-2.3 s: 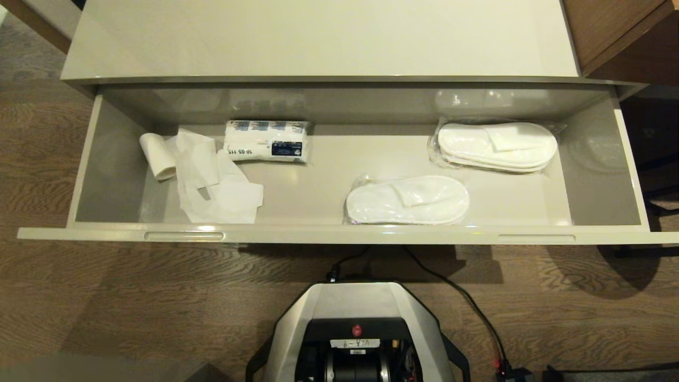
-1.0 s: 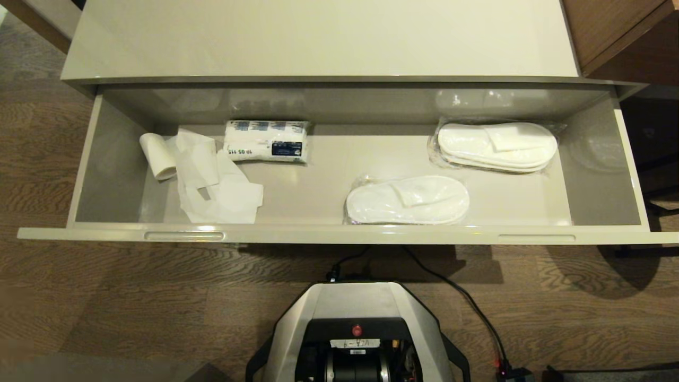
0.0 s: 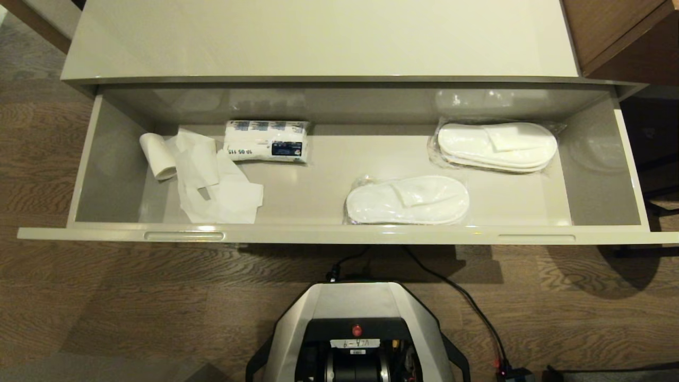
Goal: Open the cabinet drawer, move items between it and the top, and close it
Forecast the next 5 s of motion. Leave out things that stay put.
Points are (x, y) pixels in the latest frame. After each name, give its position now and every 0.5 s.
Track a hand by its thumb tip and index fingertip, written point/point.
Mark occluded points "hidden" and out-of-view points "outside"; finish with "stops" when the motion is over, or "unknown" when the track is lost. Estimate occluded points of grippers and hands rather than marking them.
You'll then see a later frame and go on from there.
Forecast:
white toilet paper roll: (161, 157) (161, 157) (161, 157) (150, 157) (117, 159) (111, 160) (105, 160) stops
human hand: outside outside outside outside outside outside outside outside outside (63, 198)/(75, 174) (104, 181)/(117, 159)

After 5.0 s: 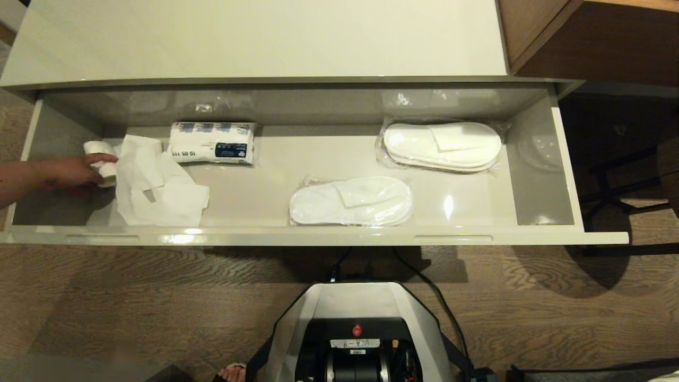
white toilet paper roll: (103, 162) (34, 124) (66, 125) hidden hidden hidden hidden hidden hidden hidden hidden
human hand: (104, 181)/(117, 159) (48, 163)/(16, 115) outside outside outside outside outside outside outside outside outside

